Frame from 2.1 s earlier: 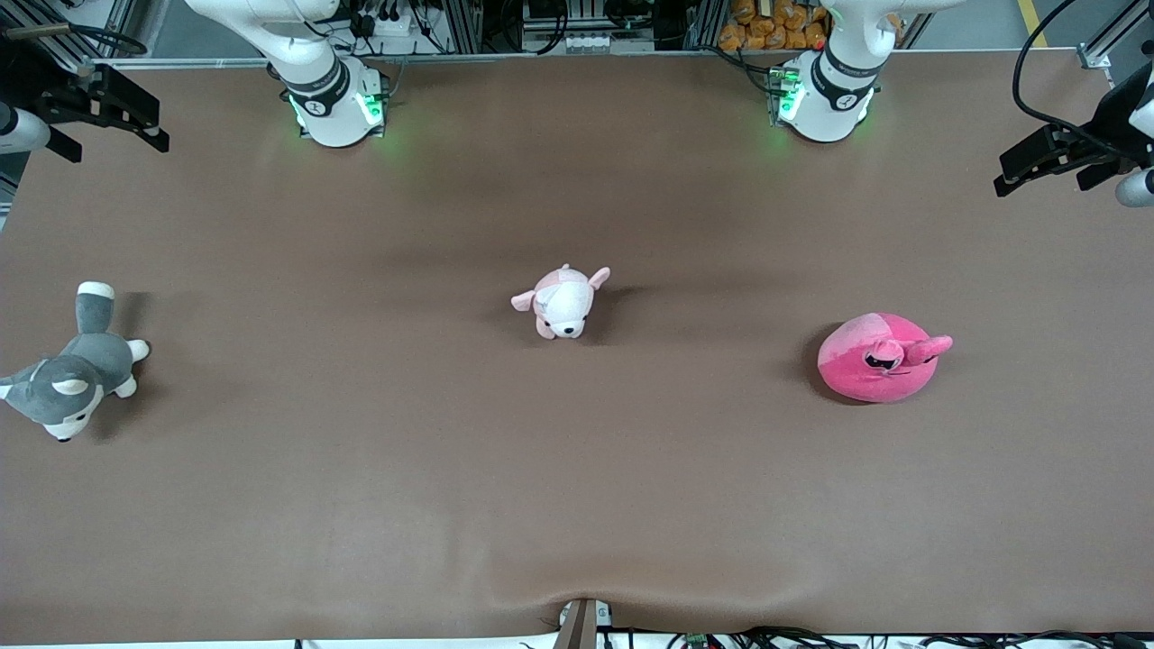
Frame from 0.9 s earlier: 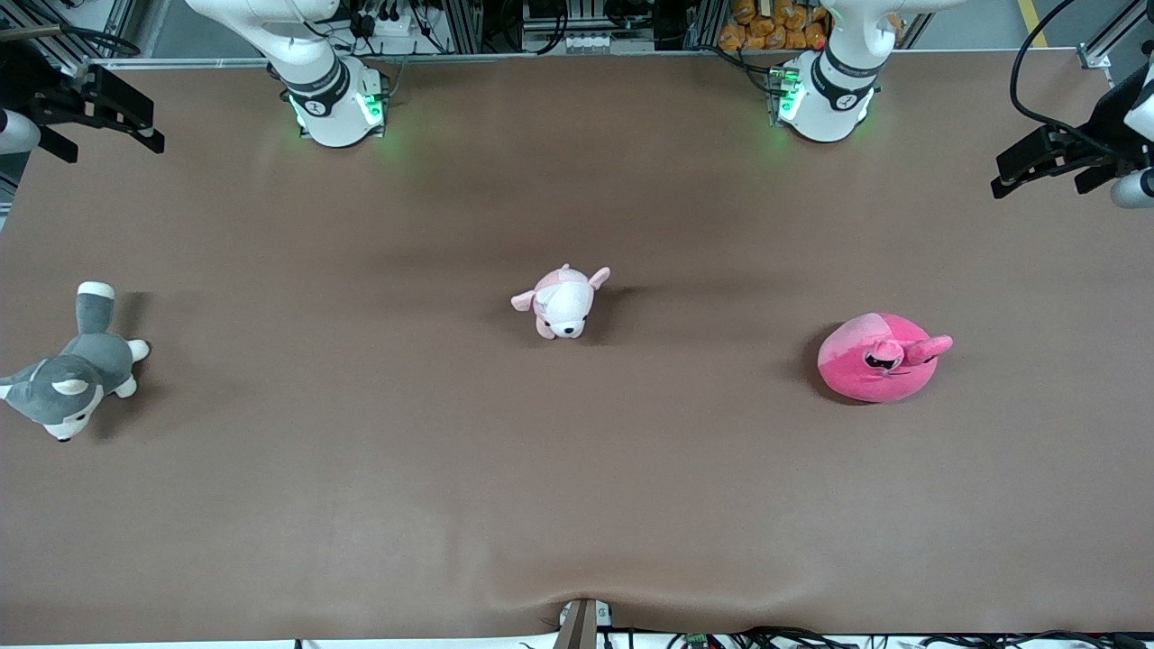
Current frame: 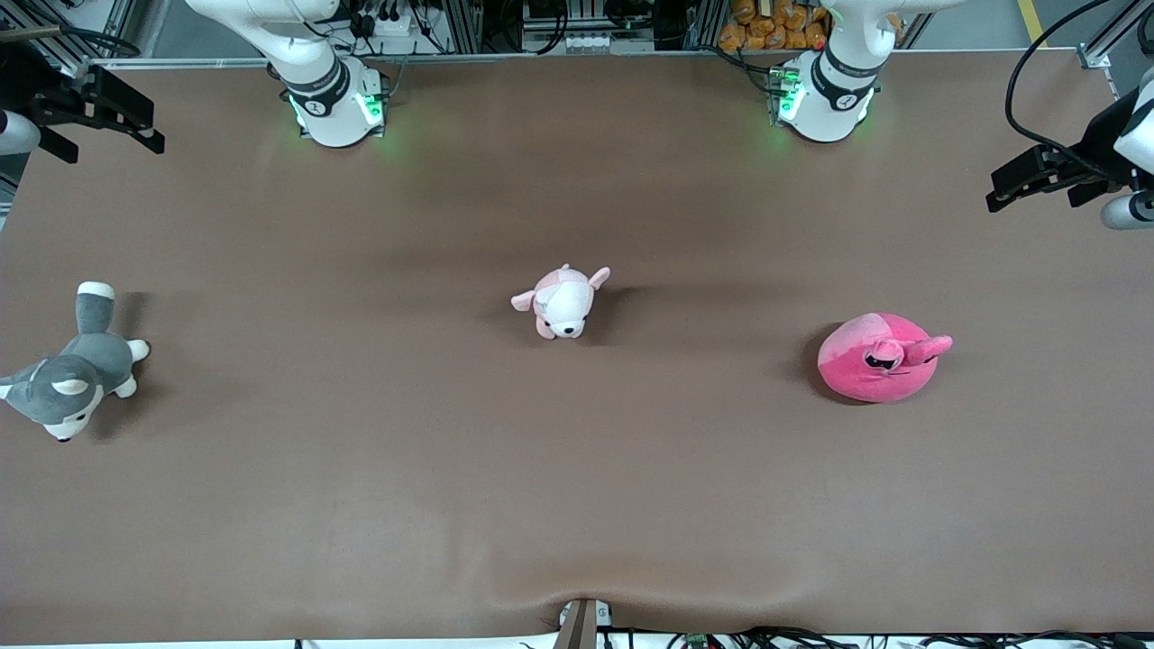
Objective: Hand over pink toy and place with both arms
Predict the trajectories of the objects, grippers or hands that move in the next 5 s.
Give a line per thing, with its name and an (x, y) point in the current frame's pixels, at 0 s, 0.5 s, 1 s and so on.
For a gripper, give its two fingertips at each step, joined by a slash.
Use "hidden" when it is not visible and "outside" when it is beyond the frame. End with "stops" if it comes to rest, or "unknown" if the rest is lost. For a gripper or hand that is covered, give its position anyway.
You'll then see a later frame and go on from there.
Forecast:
robot's left gripper: (994, 210)/(1071, 203) (994, 212)/(1070, 205) (993, 221)/(1068, 212) (1002, 248)/(1070, 228) (1028, 260)/(1086, 229) (1037, 284)/(1085, 242) (1050, 299)/(1088, 250) (1018, 309)/(1044, 253) (1014, 325)/(1021, 263) (1018, 330)/(1012, 266) (1008, 336)/(1004, 274)

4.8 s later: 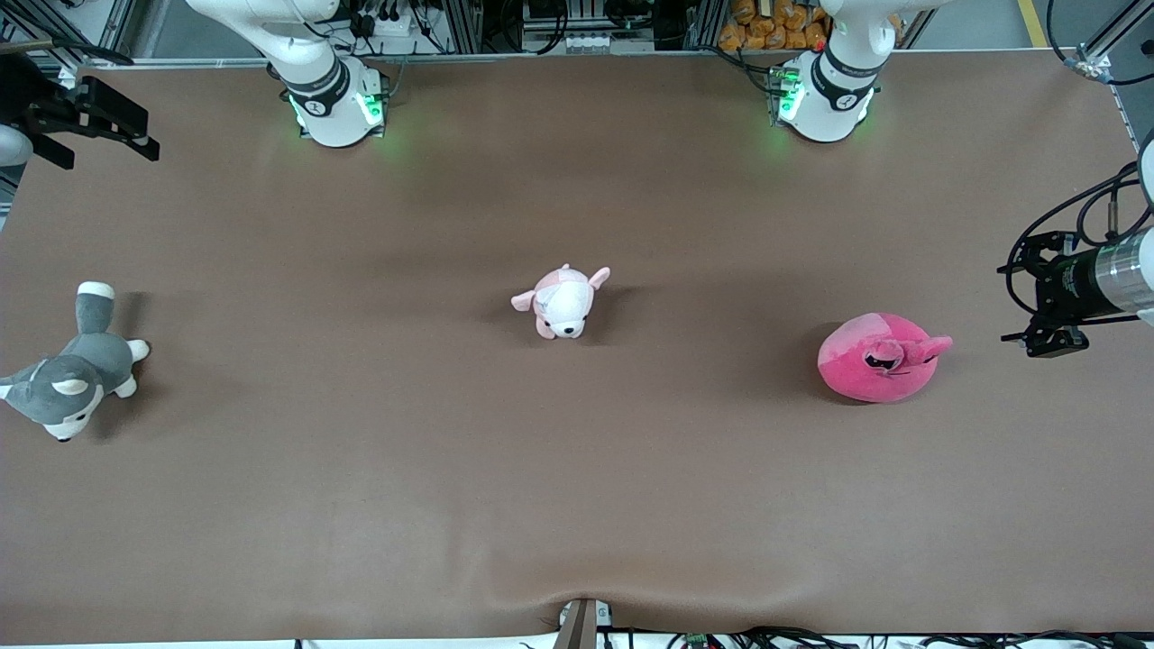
robot's left gripper: (1010, 334)/(1006, 271) (1004, 339)/(1000, 277) (994, 347)/(992, 287) (996, 348)/(994, 288) (992, 350)/(990, 289) (988, 351)/(986, 291) (989, 351)/(987, 292) (989, 353)/(988, 293) (986, 351)/(985, 292) (951, 355)/(952, 298) (942, 356)/(942, 304)

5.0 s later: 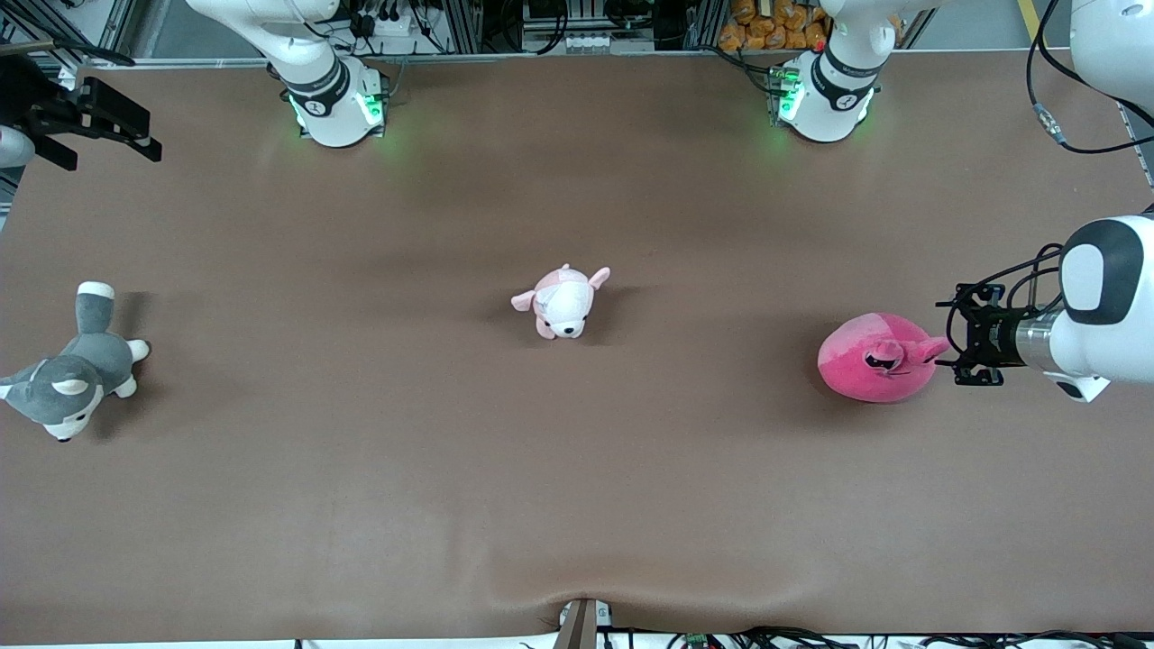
bright pink round plush toy: (880, 357) (878, 354) (883, 375) (767, 335) (638, 289) (510, 261) (470, 254) (468, 259) (456, 271) (401, 308) (345, 344)
robot's left gripper: (942, 356)/(942, 304) (935, 346)/(935, 329) (930, 355)/(930, 349) (836, 317)/(836, 310) (673, 253)/(673, 246) (542, 216)/(541, 209) (493, 203)/(491, 196) (480, 205)/(478, 198) (479, 205)/(477, 198) (517, 243)/(502, 198) (670, 312)/(674, 248)
robot's right gripper: (78, 162)/(156, 153) (78, 162)/(156, 153) (78, 162)/(156, 153) (52, 179)/(127, 176) (50, 240)/(116, 241) (170, 212)/(211, 240) (330, 198)/(362, 250) (432, 218)/(452, 256) (429, 242)/(433, 250) (398, 261)/(400, 267) (317, 321)/(318, 327)

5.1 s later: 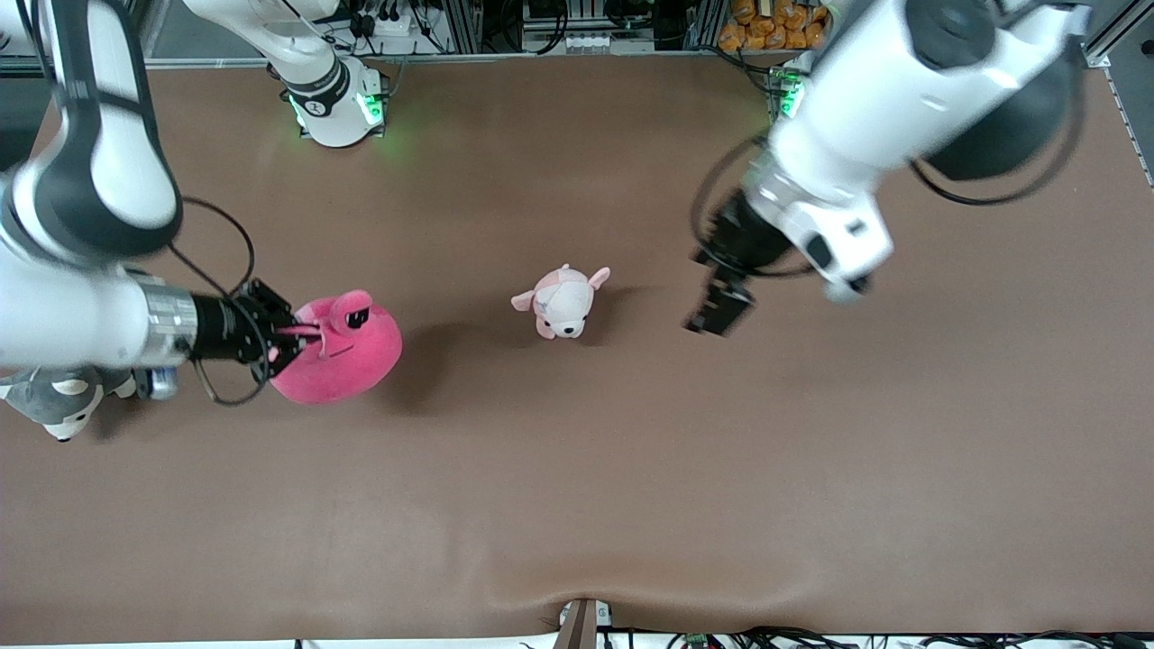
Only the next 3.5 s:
bright pink round plush toy: (337, 350) (330, 381) stops
robot's left gripper: (695, 324)/(702, 260) (858, 367)/(884, 311) (968, 315)/(1023, 276) (981, 252)/(1056, 228) (977, 171)/(1051, 154) (971, 154)/(1050, 143) (976, 158)/(1052, 148) (978, 161)/(1054, 151)
robot's right gripper: (315, 331)/(316, 337) (299, 369)/(300, 375) (269, 343)/(279, 376) (235, 334)/(260, 386) (155, 251)/(219, 258) (112, 177)/(192, 165) (107, 188)/(186, 168) (101, 188)/(181, 168)

